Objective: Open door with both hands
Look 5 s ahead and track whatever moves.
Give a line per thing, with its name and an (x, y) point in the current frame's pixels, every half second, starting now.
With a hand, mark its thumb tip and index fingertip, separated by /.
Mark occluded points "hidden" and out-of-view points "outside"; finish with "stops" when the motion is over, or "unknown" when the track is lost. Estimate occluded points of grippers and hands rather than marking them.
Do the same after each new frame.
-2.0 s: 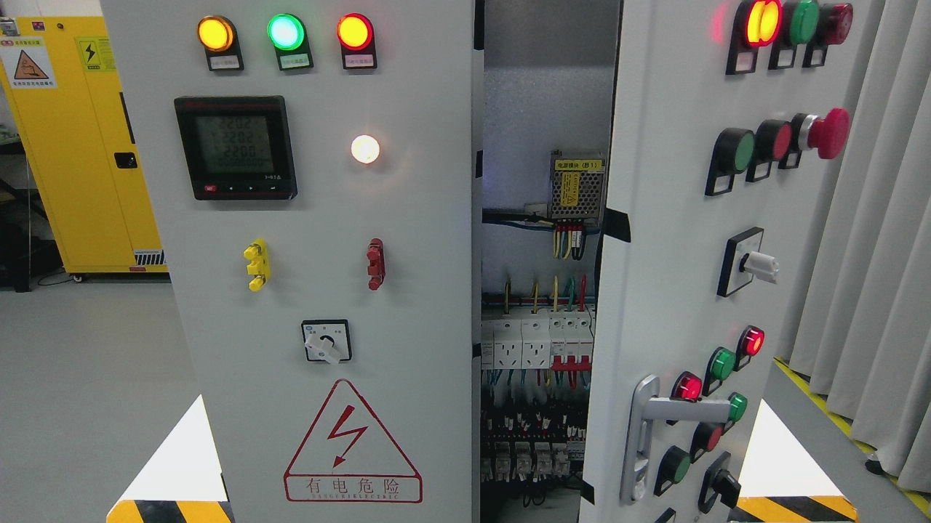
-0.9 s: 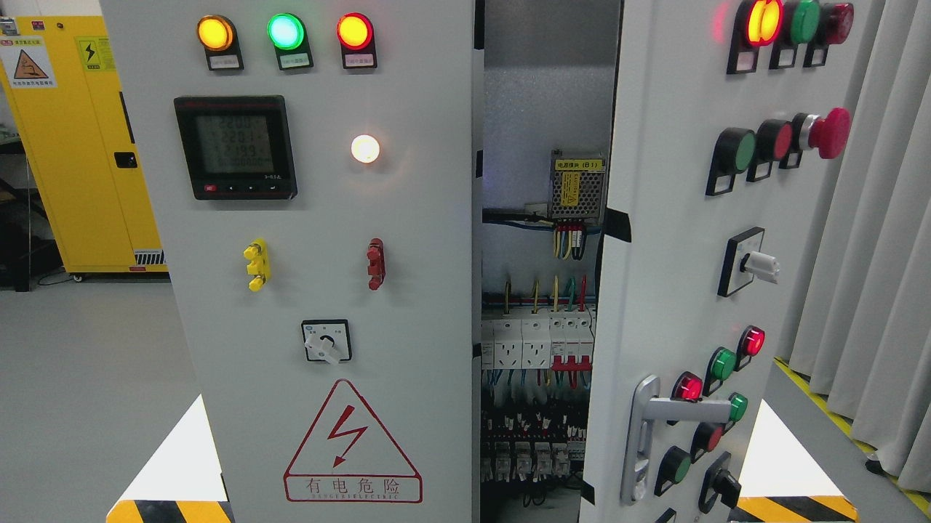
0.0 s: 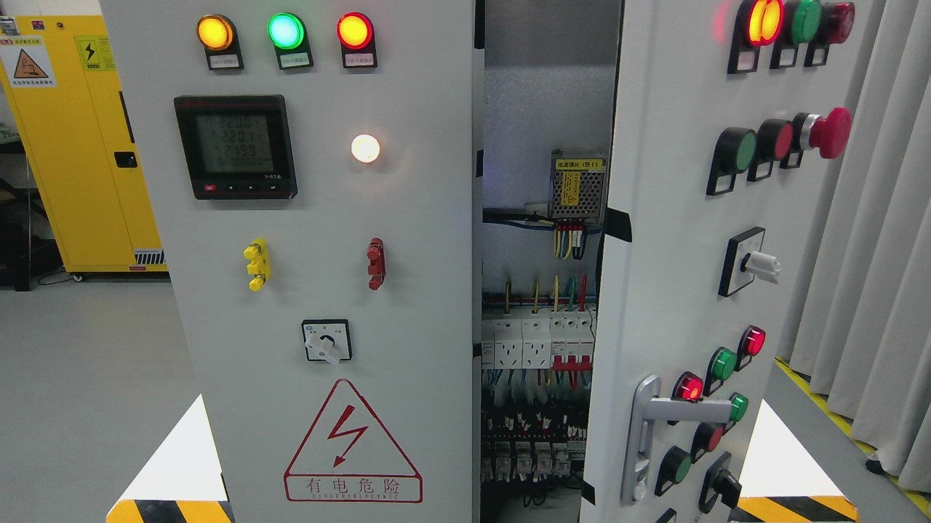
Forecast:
grey cabinet door with push buttons and handle: (710, 256) (710, 256) (710, 256) (710, 256) (710, 256) (710, 256) (710, 256) (710, 256) (710, 256) (719, 256) (744, 258)
left robot hand: outside outside outside outside outside (424, 366)/(507, 335) (453, 282)/(541, 268) (494, 239)/(579, 236) (540, 231)/(615, 233) (584, 226)/(654, 233) (622, 229)/(698, 237)

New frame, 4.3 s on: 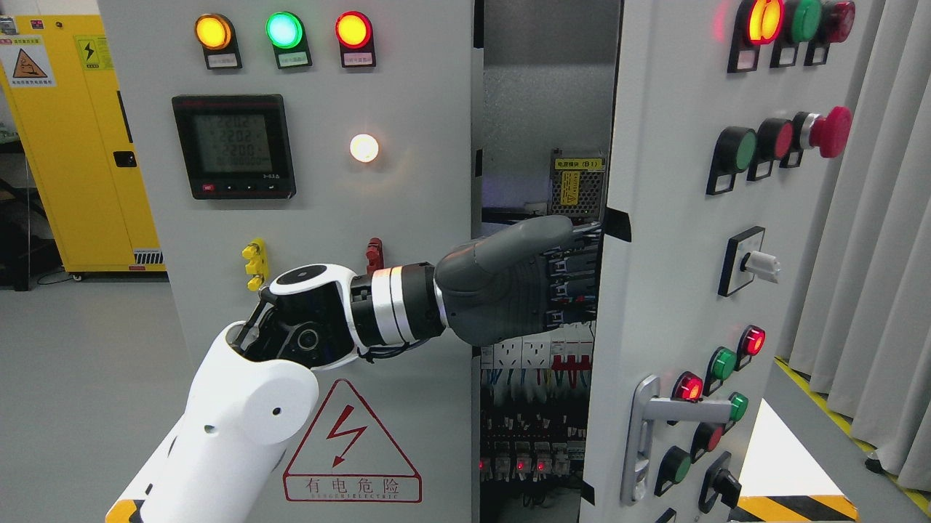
grey cabinet door with push buttons and handle: (710, 256) (734, 257) (766, 259) (827, 262) (871, 264) (884, 264) (893, 264) stops
left robot hand: (569, 225)/(637, 231) (607, 228)/(681, 235) (650, 232)/(731, 241) (724, 251)/(812, 258) (818, 290)/(905, 295) (880, 301)/(927, 303) (927, 309)/(930, 308) (930, 319)/(930, 316) (914, 324)/(922, 318) (827, 329)/(872, 316) (703, 415)/(744, 393)

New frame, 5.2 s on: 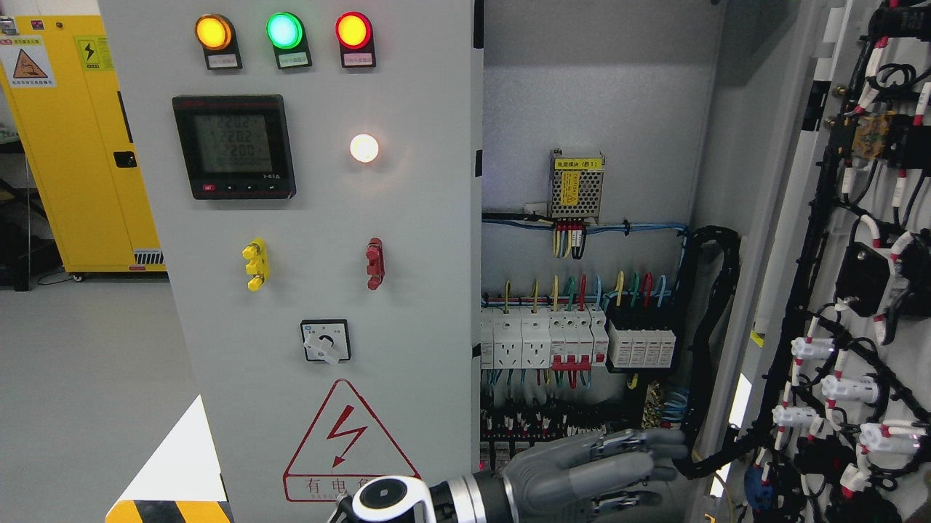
robot's left hand: (672, 458) outside outside outside outside outside outside outside outside outside outside

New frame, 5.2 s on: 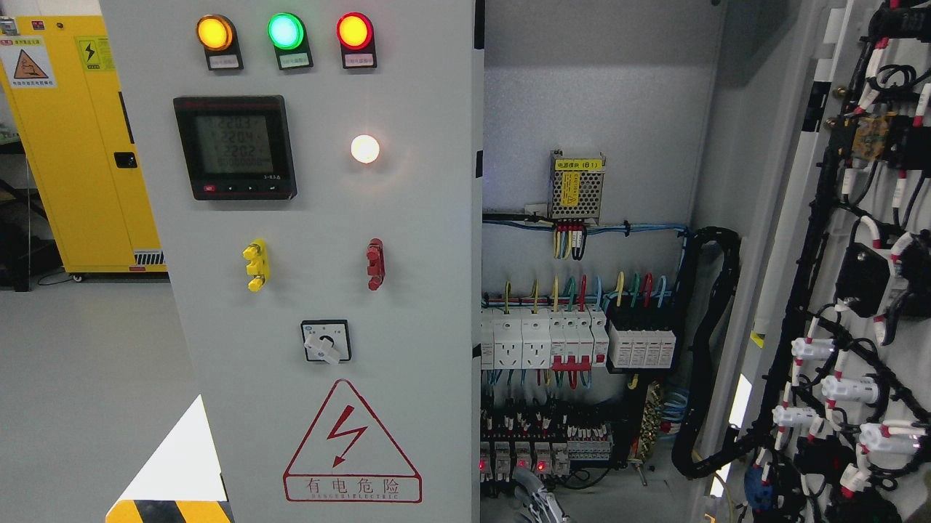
right robot hand: (502, 522)/(515, 474) (511, 466)/(528, 400) (505, 432)/(526, 367) (498, 397)/(524, 335) (493, 371)/(519, 310) (486, 350)/(510, 294) (481, 335)/(504, 282) (479, 328)/(501, 274) (476, 321)/(491, 269) (477, 312)/(483, 263) (482, 309)/(478, 261)

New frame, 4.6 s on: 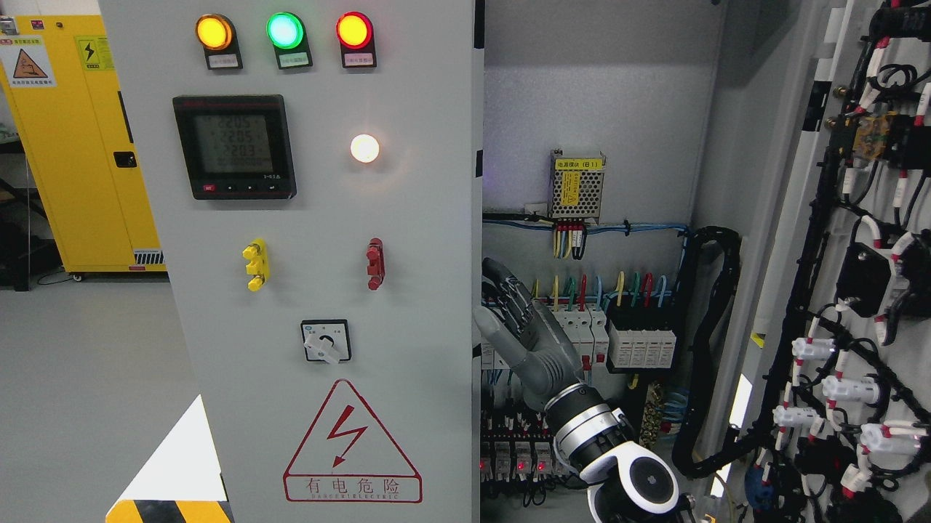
grey cabinet door with meter and warning sign: (317, 253) (317, 253) (317, 253) (317, 253) (317, 253) (316, 253) (313, 253) (280, 259) (81, 279) (66, 279) (53, 279)
right robot hand: (477, 309)/(482, 261) (483, 308)/(476, 261) (489, 307)/(471, 261) (493, 304)/(467, 259) (493, 296)/(464, 254) (487, 298)/(457, 256) (483, 301)/(452, 256) (487, 302)/(448, 256) (493, 314)/(447, 261) (462, 359)/(414, 304) (431, 405)/(382, 347)

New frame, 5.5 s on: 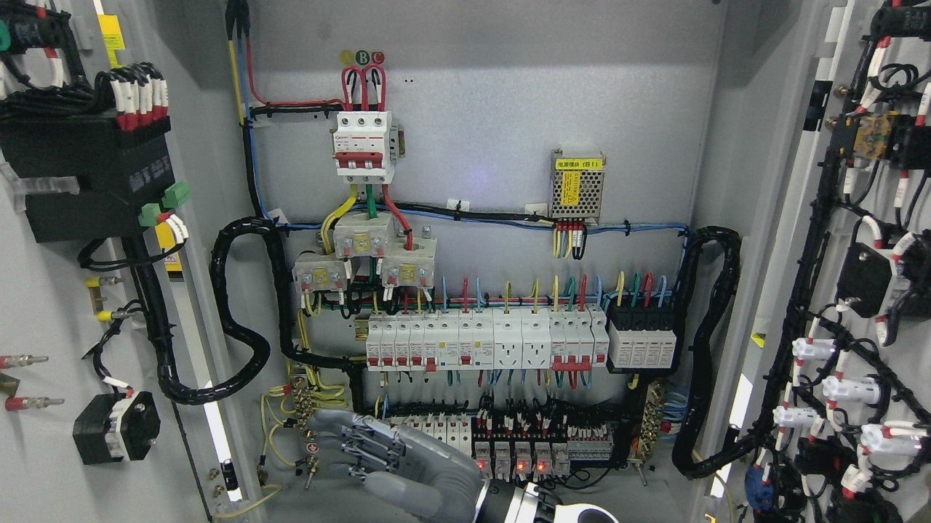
right robot hand: (368, 481)/(316, 415) (281, 522)/(217, 495) outside outside outside outside outside outside (266, 522)/(206, 503) (314, 522)/(263, 507) outside

